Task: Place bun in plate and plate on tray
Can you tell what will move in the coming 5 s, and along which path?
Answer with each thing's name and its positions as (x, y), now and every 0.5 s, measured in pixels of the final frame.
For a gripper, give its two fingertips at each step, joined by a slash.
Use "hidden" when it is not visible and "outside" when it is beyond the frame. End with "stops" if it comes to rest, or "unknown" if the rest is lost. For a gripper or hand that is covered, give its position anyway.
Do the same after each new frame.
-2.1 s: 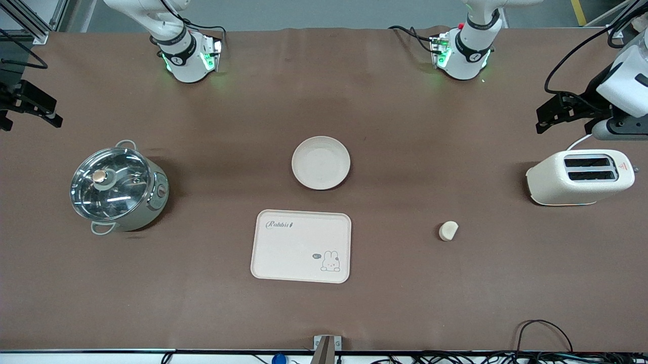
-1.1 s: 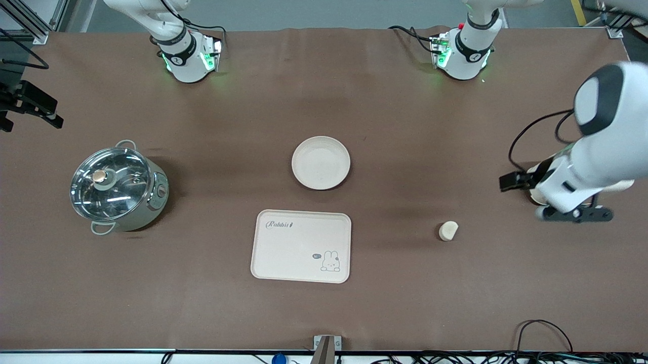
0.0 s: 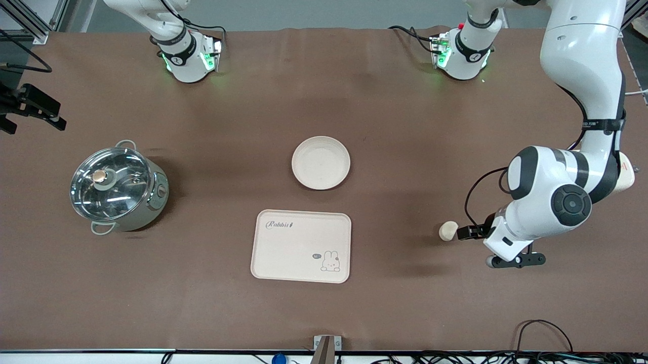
small white bun: (449, 231) (449, 231) hidden hidden hidden hidden hidden hidden (316, 163) stops
robot's left gripper: (462, 237)/(492, 235) (455, 237)/(485, 238) (439, 235)/(465, 236) (439, 229)/(452, 230) (416, 227)/(427, 227) (360, 208)/(370, 207) (303, 166)/(315, 163) (306, 166)/(325, 160) (344, 182)/(373, 171) (451, 200)/(487, 190) (535, 159)/(582, 155)
robot's right gripper: (17, 130)/(63, 127) (19, 132)/(64, 129) (22, 137)/(67, 133) (28, 143)/(71, 139) (37, 144)/(79, 140) (117, 158)/(148, 157) (196, 172)/(221, 174) (232, 174)/(254, 176) (266, 170)/(289, 171) (278, 163)/(297, 162) (283, 162)/(296, 161)

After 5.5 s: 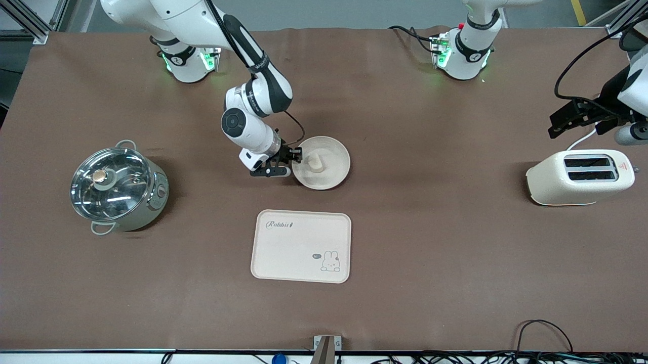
small white bun: (316, 163) (317, 163) (319, 169) (324, 181) (302, 216) (290, 240) stops
round cream plate: (321, 163) (322, 164) (326, 170) (330, 182) (310, 218) (297, 243) stops
robot's left gripper: (552, 135)/(595, 131) (553, 133)/(597, 130) (553, 133)/(597, 130) (553, 135)/(596, 131) (551, 136)/(594, 133) (546, 142)/(589, 140) stops
robot's right gripper: (287, 162)/(299, 161) (293, 163)/(296, 163) (296, 164)/(298, 164) (301, 179)/(302, 179) (281, 212)/(282, 212) (267, 238)/(268, 238) (272, 236)/(274, 237) (266, 235)/(280, 238) (263, 237)/(282, 240) (214, 236)/(240, 240) (100, 199)/(137, 202)

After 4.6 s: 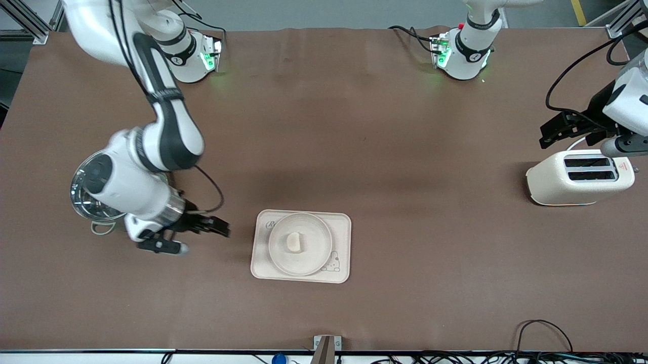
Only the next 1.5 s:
robot's right gripper: (198, 231)/(225, 234) (76, 194)/(115, 197) outside/(22, 152) outside/(31, 140)

